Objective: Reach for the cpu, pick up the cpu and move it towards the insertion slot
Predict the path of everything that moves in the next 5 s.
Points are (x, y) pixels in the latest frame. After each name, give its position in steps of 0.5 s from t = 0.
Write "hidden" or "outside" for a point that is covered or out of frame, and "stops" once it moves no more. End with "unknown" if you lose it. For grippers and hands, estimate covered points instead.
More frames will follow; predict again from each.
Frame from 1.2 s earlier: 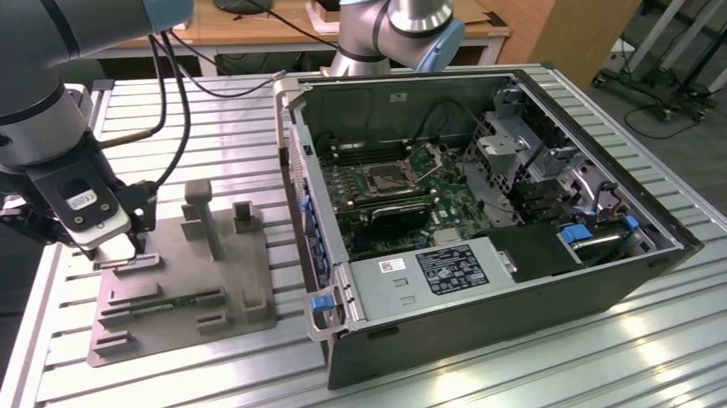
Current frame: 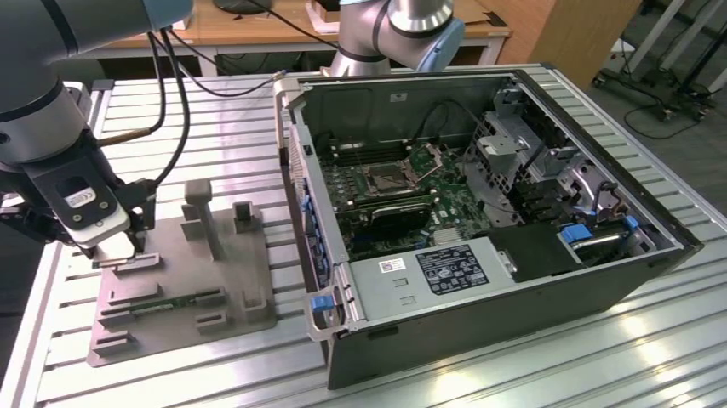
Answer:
silver square CPU chip: (114, 244) (112, 243) (112, 242) (111, 241) (110, 239) (109, 238) (108, 236) (107, 235) stops

